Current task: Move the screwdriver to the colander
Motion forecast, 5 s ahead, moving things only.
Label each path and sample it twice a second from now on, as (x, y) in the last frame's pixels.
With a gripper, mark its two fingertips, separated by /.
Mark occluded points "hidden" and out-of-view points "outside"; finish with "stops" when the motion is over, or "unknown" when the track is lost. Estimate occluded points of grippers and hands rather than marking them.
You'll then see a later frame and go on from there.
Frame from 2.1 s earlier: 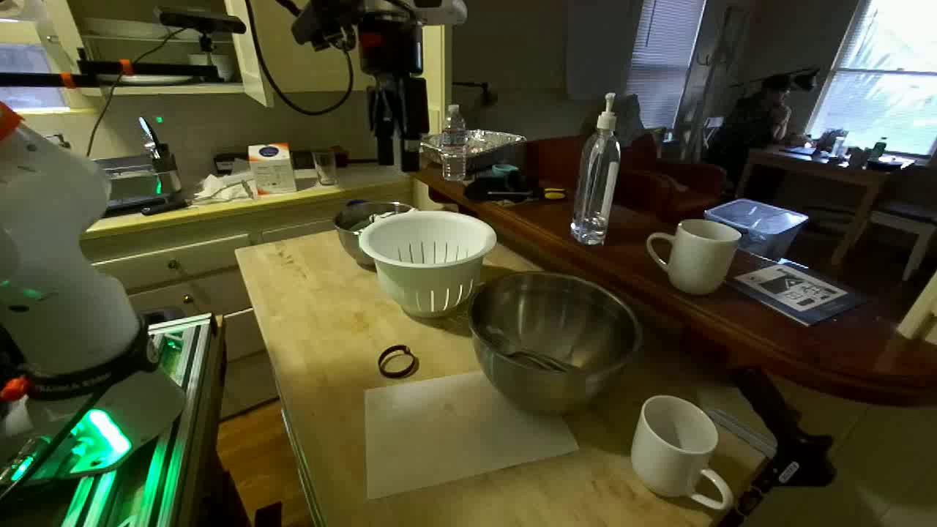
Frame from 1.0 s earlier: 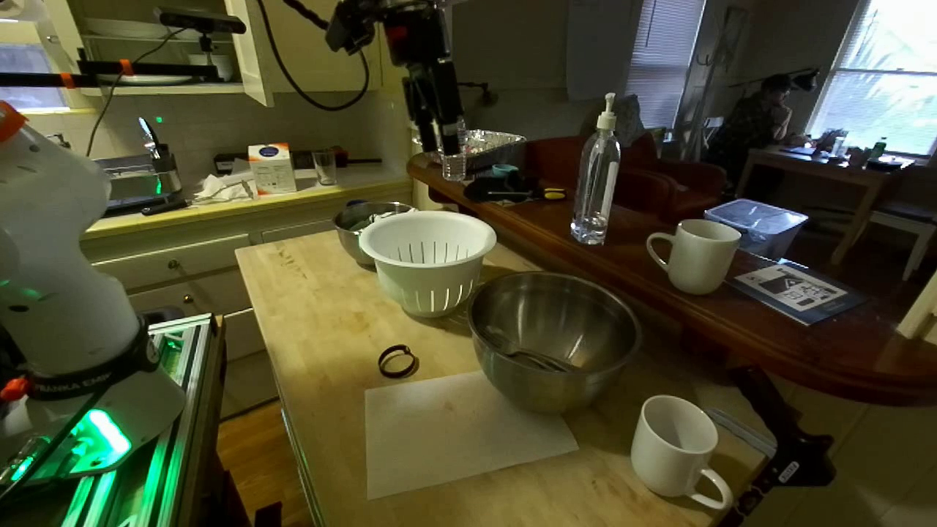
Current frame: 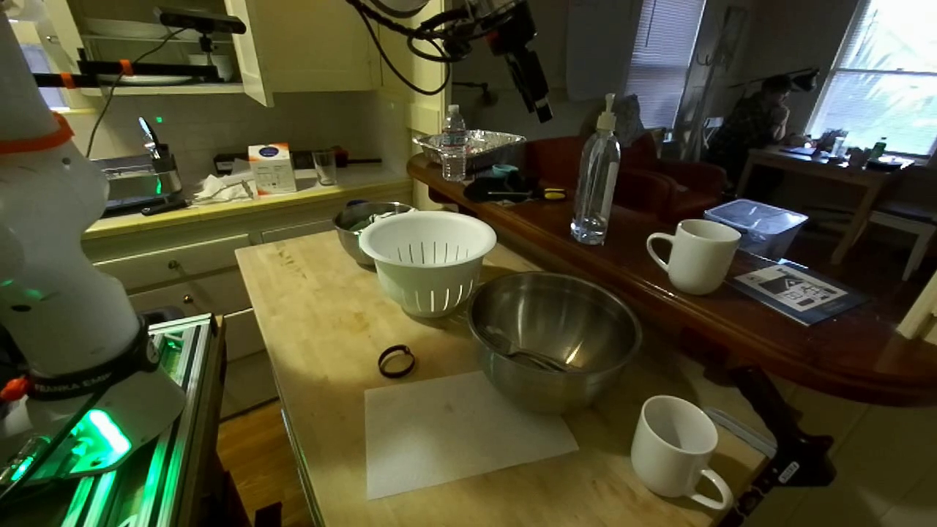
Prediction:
black and yellow screwdriver: (534, 193) (534, 193) (534, 193) (534, 193) (534, 193) (534, 193) (535, 192) (535, 191) (536, 189) (537, 161) (509, 142)
gripper: (548, 120)/(535, 112) (542, 143)/(544, 130) (563, 176)/(562, 162) (577, 177)/(570, 163) (567, 183)/(565, 166) (554, 189)/(554, 174) (552, 201)/(552, 187) (557, 204)/(557, 194) (559, 201)/(559, 196) (566, 166)/(564, 162) (538, 148)/(535, 145)

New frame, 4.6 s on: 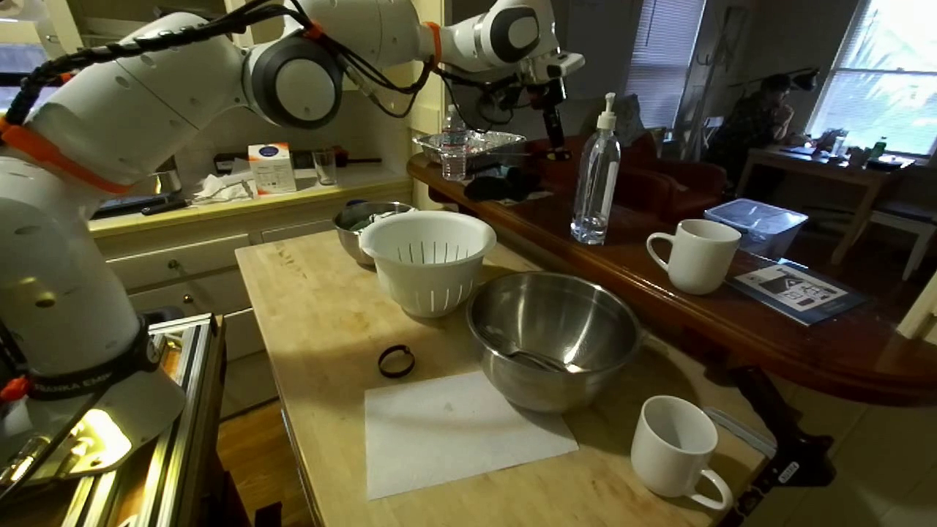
black and yellow screwdriver: (537, 154) (502, 139) (473, 148) (444, 159) (418, 179) (391, 201) (383, 215) (402, 230) (419, 244) (420, 253) (421, 262)
gripper: (562, 160)/(560, 156) (530, 148)/(527, 145) (483, 171)/(481, 169) (468, 180)/(468, 176) (450, 191)/(450, 189) (407, 217)/(409, 216) (399, 240)/(404, 238) (417, 260)/(423, 257) (438, 271)/(446, 268) (433, 280)/(442, 278) (432, 284)/(444, 282)

